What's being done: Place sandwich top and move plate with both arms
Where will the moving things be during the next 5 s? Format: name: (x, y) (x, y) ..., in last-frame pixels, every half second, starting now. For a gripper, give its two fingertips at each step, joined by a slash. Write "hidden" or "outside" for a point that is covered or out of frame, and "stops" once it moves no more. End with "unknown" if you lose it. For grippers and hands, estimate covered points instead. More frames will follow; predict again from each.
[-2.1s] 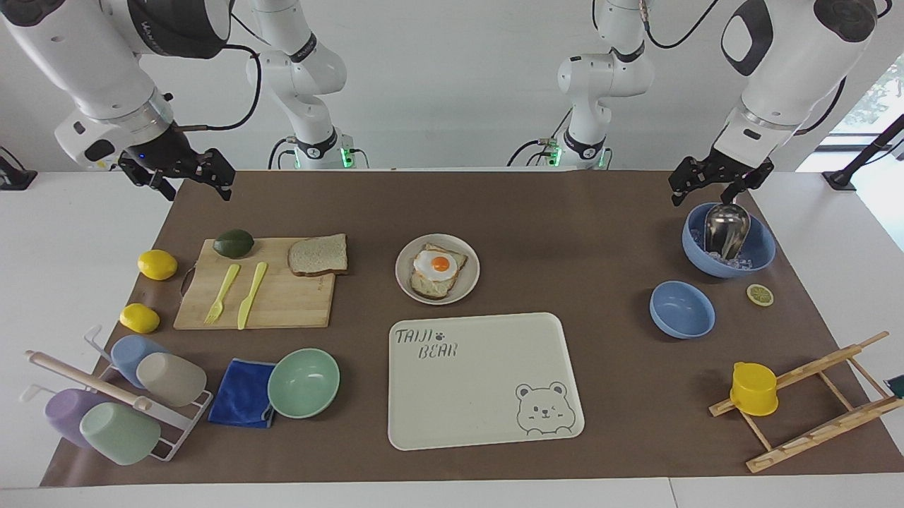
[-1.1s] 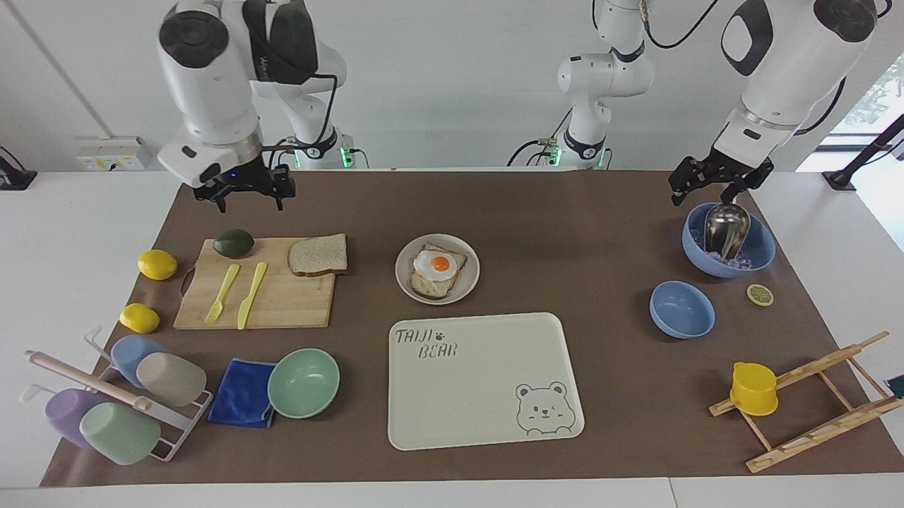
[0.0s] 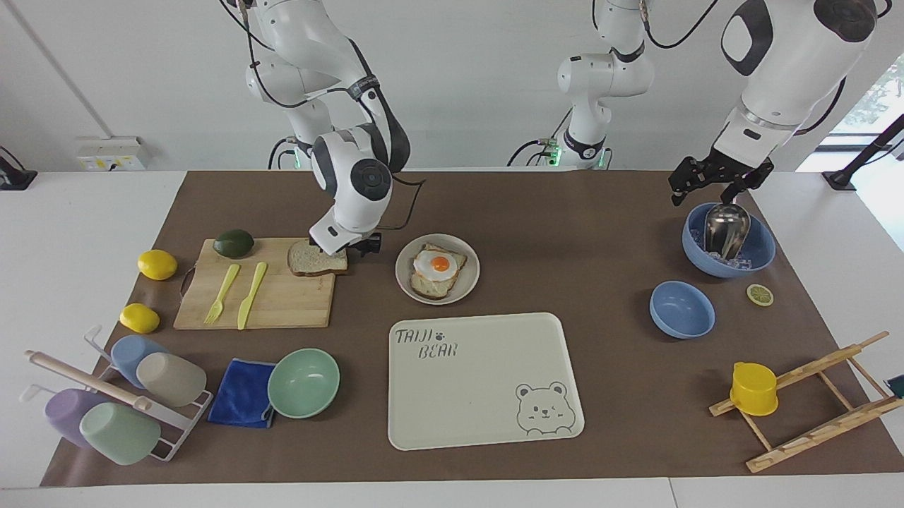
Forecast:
plain bread slice: (318, 255) (318, 255) (318, 255) (316, 256) (341, 253) (393, 252) (409, 255) (405, 256) (408, 258) (408, 258) (417, 259)
robot's right gripper: (323, 249)/(360, 254) (324, 246)/(360, 250) (317, 248)/(353, 251) (318, 249)/(342, 251) (327, 244)/(333, 245) (396, 236)/(396, 236) (402, 242)/(402, 242) (395, 241)/(395, 241) (401, 246)/(401, 246) (400, 246)/(401, 246) (406, 248)/(431, 248)

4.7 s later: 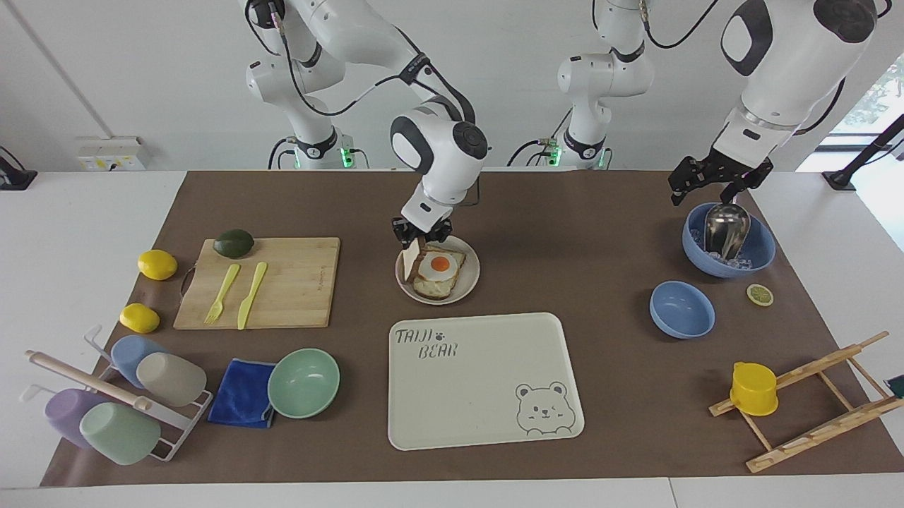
plain bread slice: (411, 260) (423, 258) (428, 262) (428, 262) (428, 262) (428, 262) (428, 262) (428, 262) (428, 262) (428, 262) (439, 267)
robot's left gripper: (678, 201)/(724, 199) (679, 201)/(724, 199) (679, 201)/(724, 199) (660, 209)/(703, 207) (572, 235)/(610, 236) (496, 261)/(530, 265) (469, 263)/(501, 267) (465, 263)/(487, 265) (470, 265)/(480, 266) (474, 265)/(475, 265) (484, 265)/(485, 265)
robot's right gripper: (405, 247)/(415, 247) (416, 247)/(444, 247) (413, 246)/(451, 247) (333, 233)/(378, 239) (237, 186)/(283, 188) (230, 182)/(276, 183) (202, 183)/(248, 186) (192, 192)/(239, 194) (181, 192)/(229, 192) stops

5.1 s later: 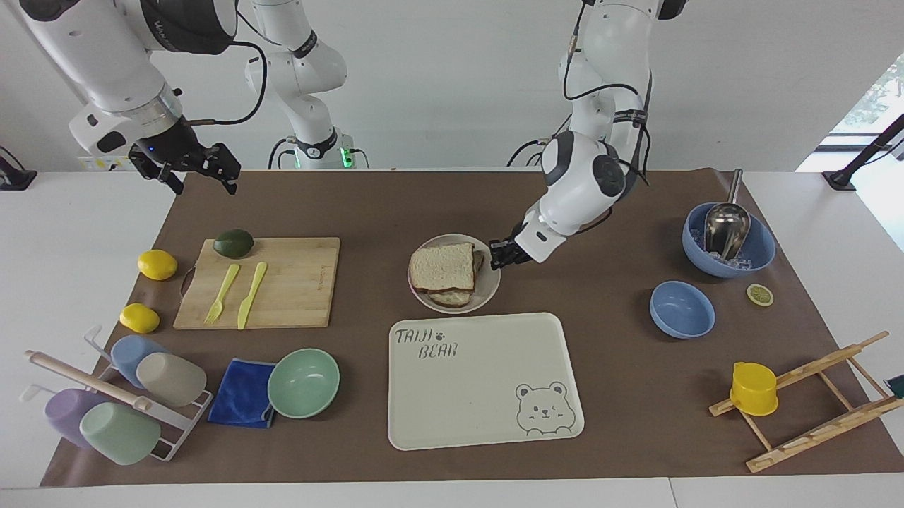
plain bread slice: (444, 268) (474, 321) (492, 374) stops
round white plate: (453, 274) (484, 323) (501, 375) stops
bread slice with fried egg: (453, 278) (483, 329) (498, 381) stops
robot's left gripper: (495, 268)/(497, 268) (526, 309)/(527, 309) (539, 355)/(540, 355) (532, 356)/(540, 353) (570, 347)/(601, 335) (644, 281)/(681, 269) (686, 208)/(728, 201) (665, 192)/(707, 189) (670, 196)/(712, 194) stops

